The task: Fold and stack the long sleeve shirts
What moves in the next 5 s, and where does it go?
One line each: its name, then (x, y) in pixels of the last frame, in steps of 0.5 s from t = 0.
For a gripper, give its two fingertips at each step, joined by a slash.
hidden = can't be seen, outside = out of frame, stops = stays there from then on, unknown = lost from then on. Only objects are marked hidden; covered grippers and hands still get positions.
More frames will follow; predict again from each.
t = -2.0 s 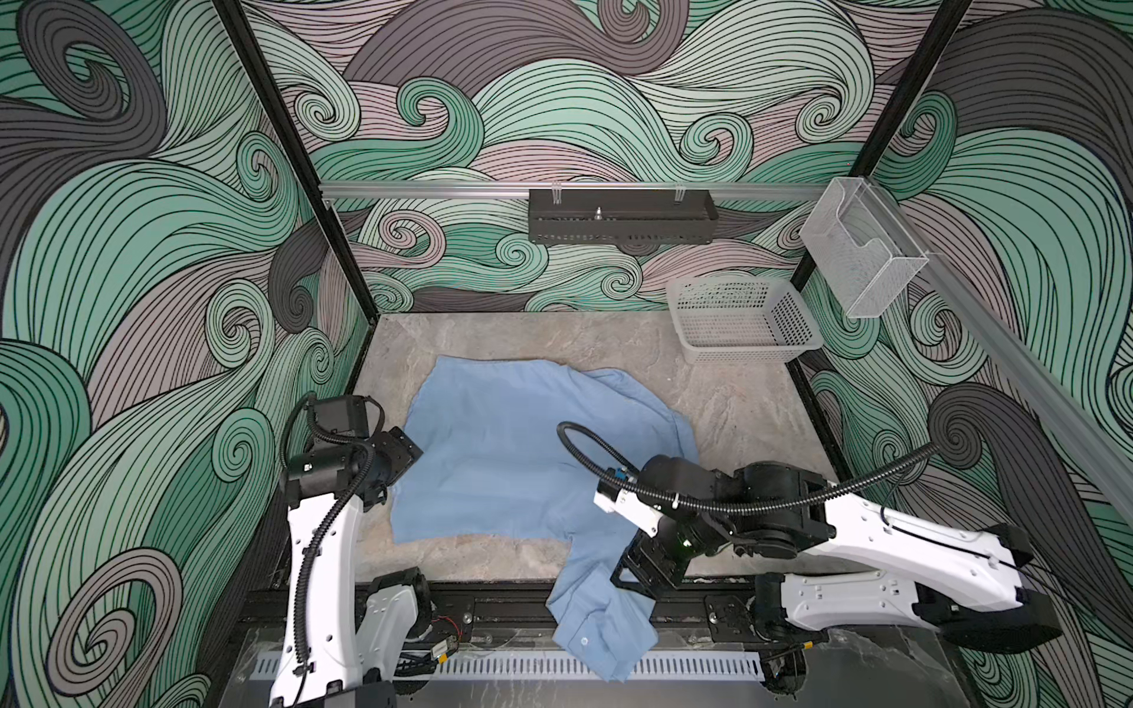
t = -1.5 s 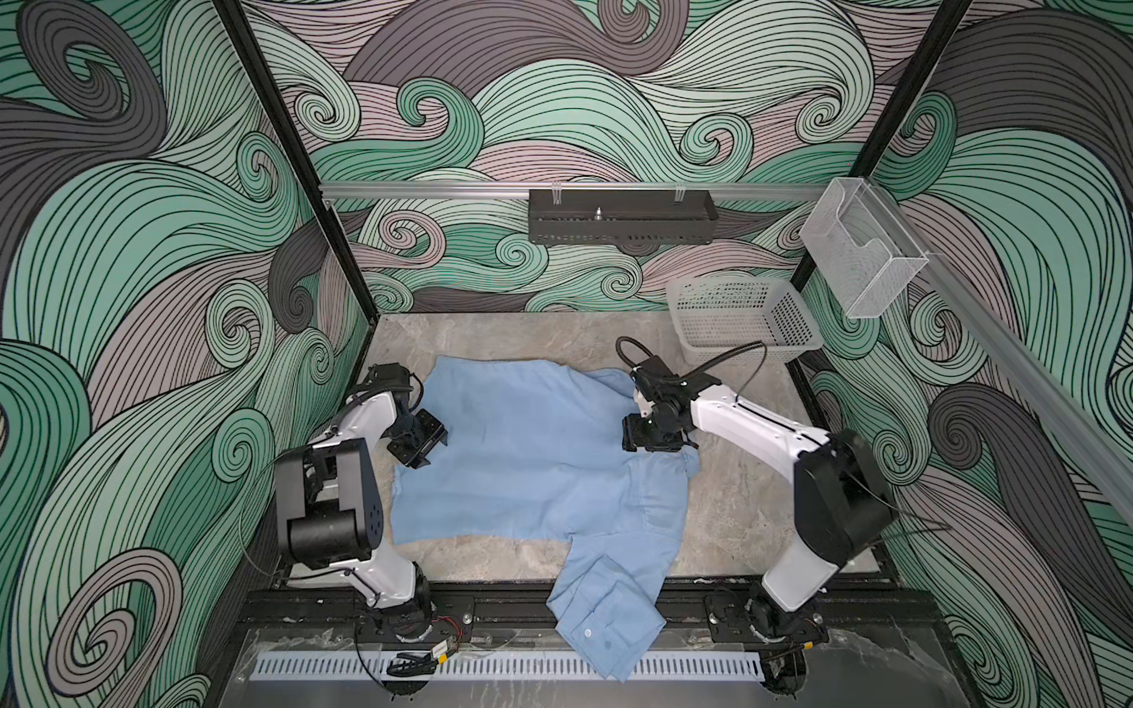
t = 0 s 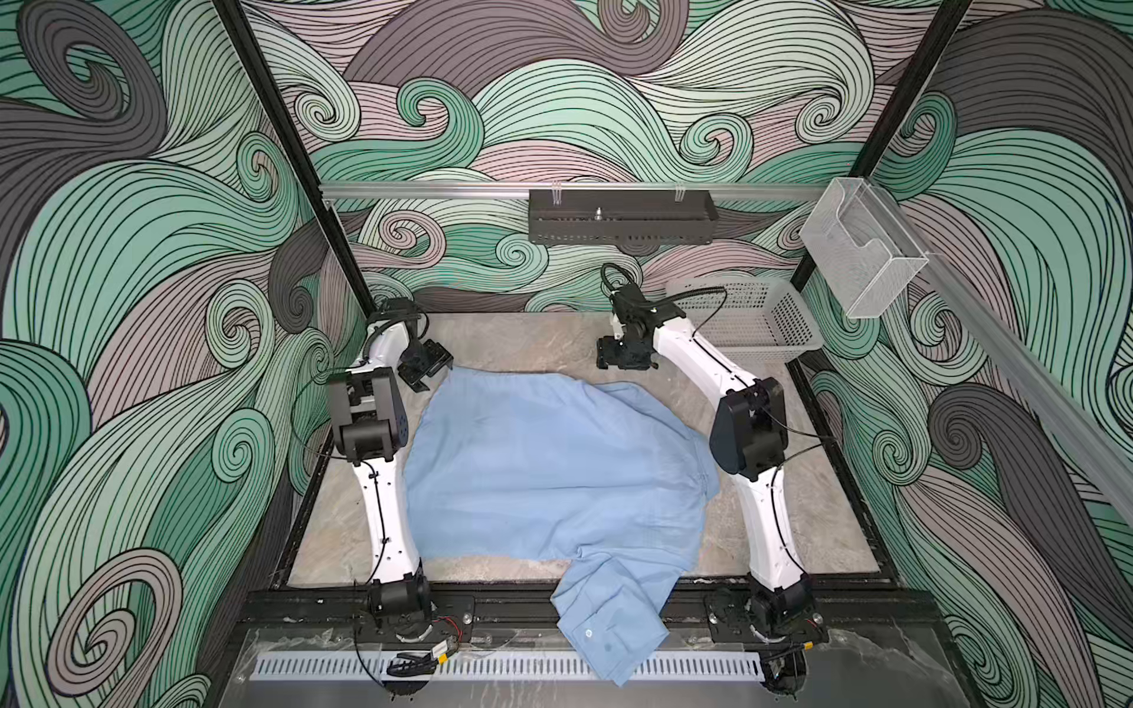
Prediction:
light blue long sleeve shirt: (561, 490) (561, 490) (561, 490) (561, 490) (561, 490) (564, 492) (568, 495) (579, 506) (583, 509) (584, 510) (581, 501)
robot's left gripper: (431, 387)/(452, 367) (450, 378)/(460, 371) (458, 378)/(458, 377) (435, 391)/(457, 377) (442, 379)/(462, 368) (452, 377)/(452, 377) (470, 392)/(470, 392) (481, 510)/(482, 510) (479, 553)/(480, 553) (471, 540)/(471, 540) (465, 525)/(465, 524)
robot's right gripper: (599, 363)/(625, 364) (596, 361)/(623, 361) (596, 361)/(623, 362) (585, 354)/(612, 354) (584, 358)/(611, 356) (585, 359)/(612, 358) (587, 365)/(614, 363) (556, 382)/(582, 368) (523, 418)/(543, 393) (509, 430)/(528, 404) (519, 391)/(520, 391)

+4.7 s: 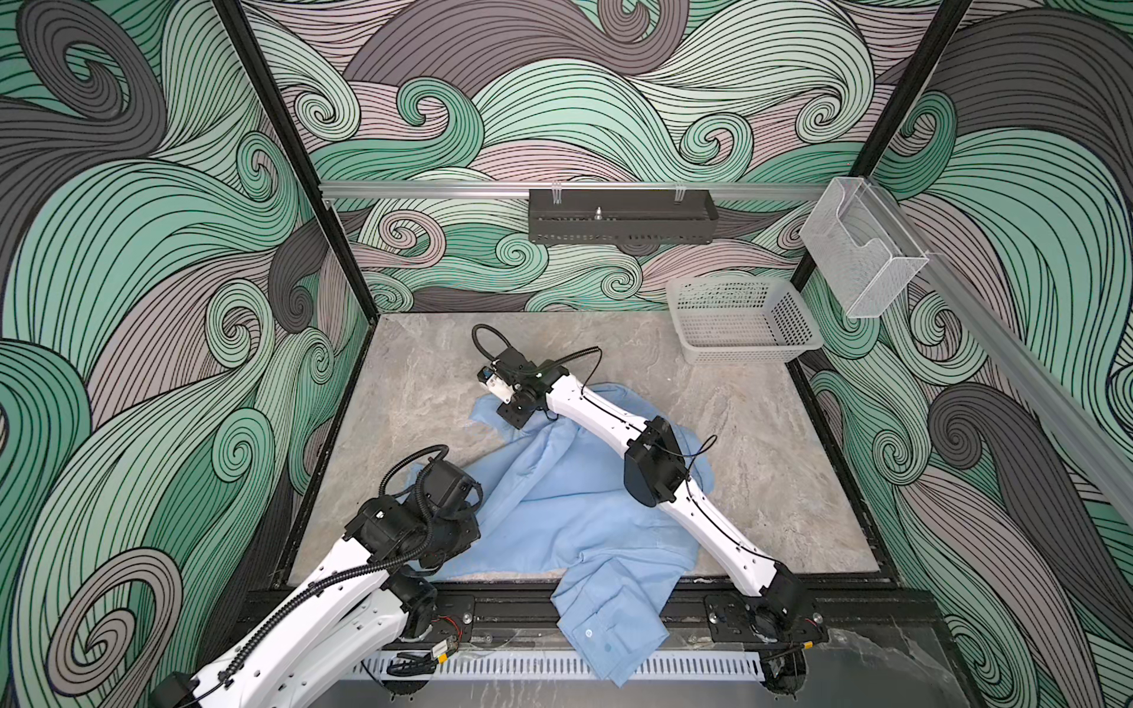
light blue long sleeve shirt: (584, 510) (579, 495) (574, 485) (570, 479) (565, 473) (561, 473) (559, 474) (559, 475) (558, 478) (558, 478) (563, 457)
robot's left gripper: (468, 537)/(469, 537) (459, 499)/(460, 499) (453, 422)/(453, 422) (441, 371)/(442, 370) (435, 350)/(436, 350) (419, 356)/(439, 346) (418, 383)/(437, 370) (426, 440)/(442, 429) (412, 458)/(429, 444) (426, 464)/(444, 448) (438, 445)/(454, 430)
robot's right gripper: (508, 417)/(519, 404) (533, 342)/(533, 341) (595, 233)/(596, 232) (634, 253)/(635, 253) (662, 253)/(663, 253) (638, 286)/(640, 285) (638, 308)/(666, 300) (638, 420)/(661, 421) (671, 443)/(695, 448) (665, 442)/(690, 449) (668, 434)/(692, 442)

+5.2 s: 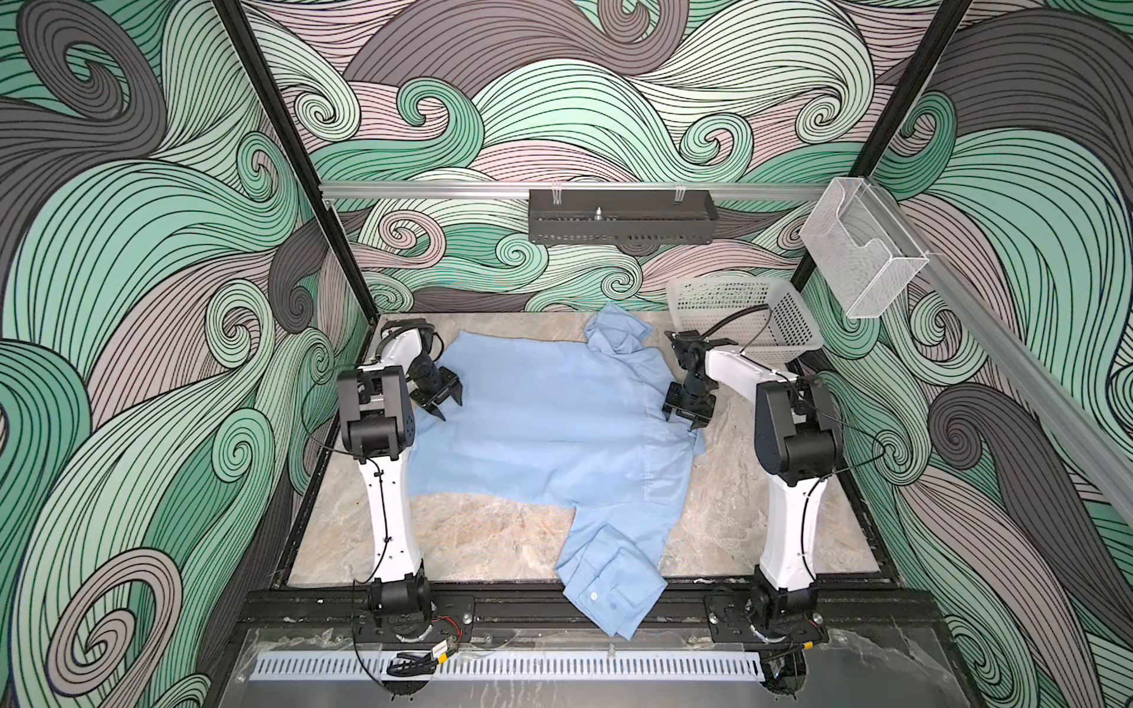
robot's left gripper: (446, 419)/(461, 405) (439, 413)/(456, 396) (405, 465)/(420, 443) (440, 449)/(446, 442) (427, 464)/(438, 449) (427, 471)/(443, 449) (425, 526)/(444, 491) (432, 513)/(440, 493) (435, 493)/(435, 493) stops
robot's right gripper: (670, 418)/(692, 426) (673, 394)/(699, 400) (685, 414)/(714, 424) (664, 454)/(665, 454) (677, 457)/(678, 458) (682, 444)/(700, 450) (689, 448)/(713, 458) (687, 458)/(712, 469) (681, 485)/(707, 499) (665, 522)/(692, 537) (664, 527)/(670, 531)

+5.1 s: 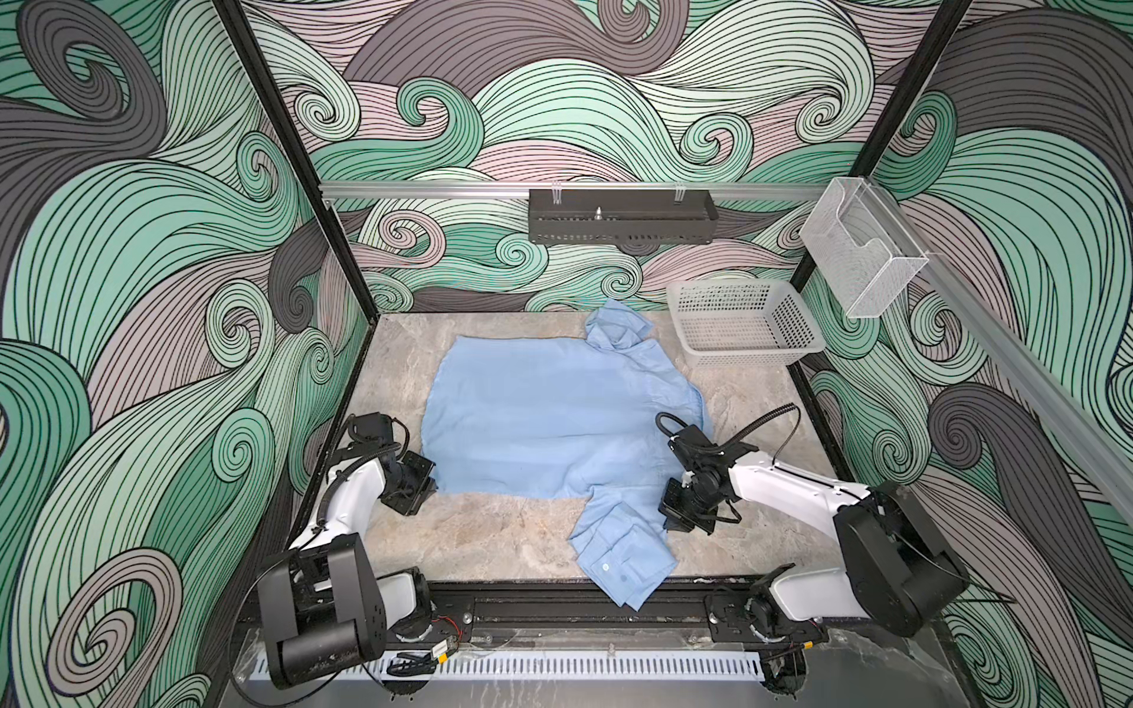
light blue long sleeve shirt: (577, 435) (579, 439) (582, 439) (581, 427) (581, 425) (581, 424) (579, 422) (576, 419) (573, 417) stops
robot's left gripper: (436, 489)/(437, 488) (434, 487)/(435, 486) (433, 465)/(433, 464) (434, 433)/(435, 433) (446, 415)/(446, 415) (442, 427)/(443, 425) (422, 414)/(440, 392) (442, 457)/(461, 435) (446, 467)/(465, 446) (465, 444)/(480, 426) (455, 357)/(468, 338)
robot's right gripper: (665, 527)/(666, 527) (680, 523)/(681, 523) (670, 500)/(670, 500) (661, 433)/(661, 433) (659, 422)/(659, 422) (659, 430)/(659, 431) (661, 419)/(682, 434) (667, 499)/(697, 511) (649, 518)/(669, 524) (600, 429)/(600, 429) (567, 317)/(567, 317)

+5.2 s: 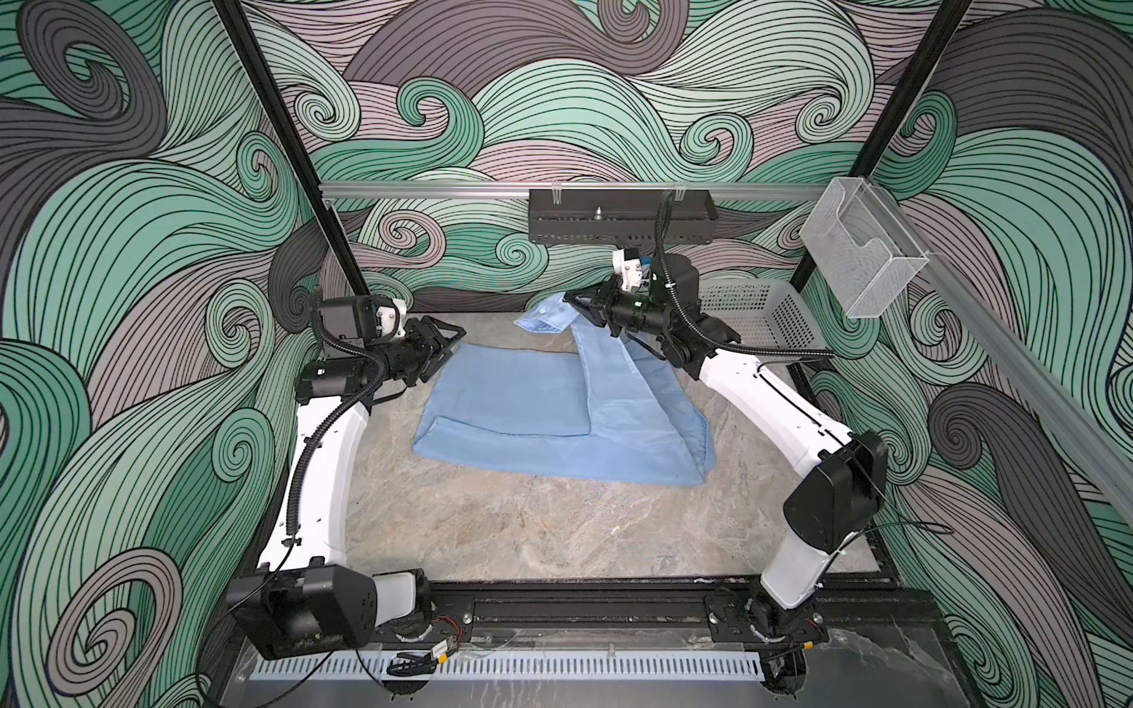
robot's left gripper: (451, 351)/(463, 331) (448, 389)/(459, 368) (478, 455)/(485, 426) (493, 425)/(496, 393) (503, 416)/(504, 389) (504, 394)/(504, 394) (485, 389)/(486, 388) (484, 392)/(484, 391) (482, 383)/(482, 383) (452, 410)/(452, 410) (436, 433)/(437, 433)
robot's right gripper: (566, 296)/(566, 296) (536, 438)/(536, 438) (534, 407)/(534, 407) (531, 377)/(531, 378) (527, 378)/(526, 379) (526, 377)/(524, 385) (576, 388)/(587, 399) (661, 475)/(664, 476) (672, 461)/(673, 461) (685, 461)/(686, 461) (685, 461)/(686, 462)

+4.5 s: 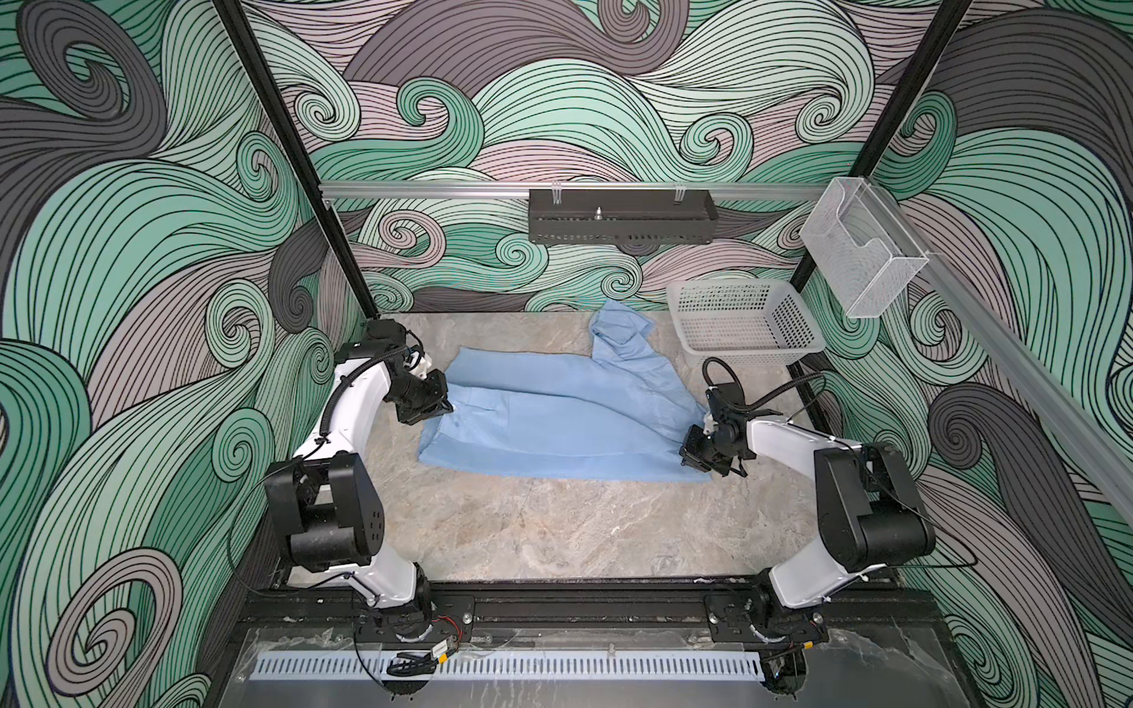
light blue long sleeve shirt: (570, 411) (570, 411) (570, 411) (570, 411) (570, 411) (572, 434) (574, 446) stops
robot's left gripper: (452, 410)/(452, 410) (436, 433)/(437, 433) (436, 438)/(436, 437) (421, 437)/(442, 431) (470, 437)/(488, 431) (459, 493)/(478, 482) (459, 454)/(479, 440) (435, 393)/(453, 380) (440, 386)/(456, 377) (451, 383)/(465, 375) (458, 386)/(459, 386)
robot's right gripper: (685, 461)/(686, 461) (685, 461)/(686, 462) (687, 462)/(694, 466) (686, 451)/(699, 459) (639, 440)/(651, 445) (646, 474)/(659, 479) (651, 458)/(669, 464) (654, 394)/(671, 399) (656, 367)/(674, 370) (656, 364)/(675, 368) (651, 355)/(672, 360)

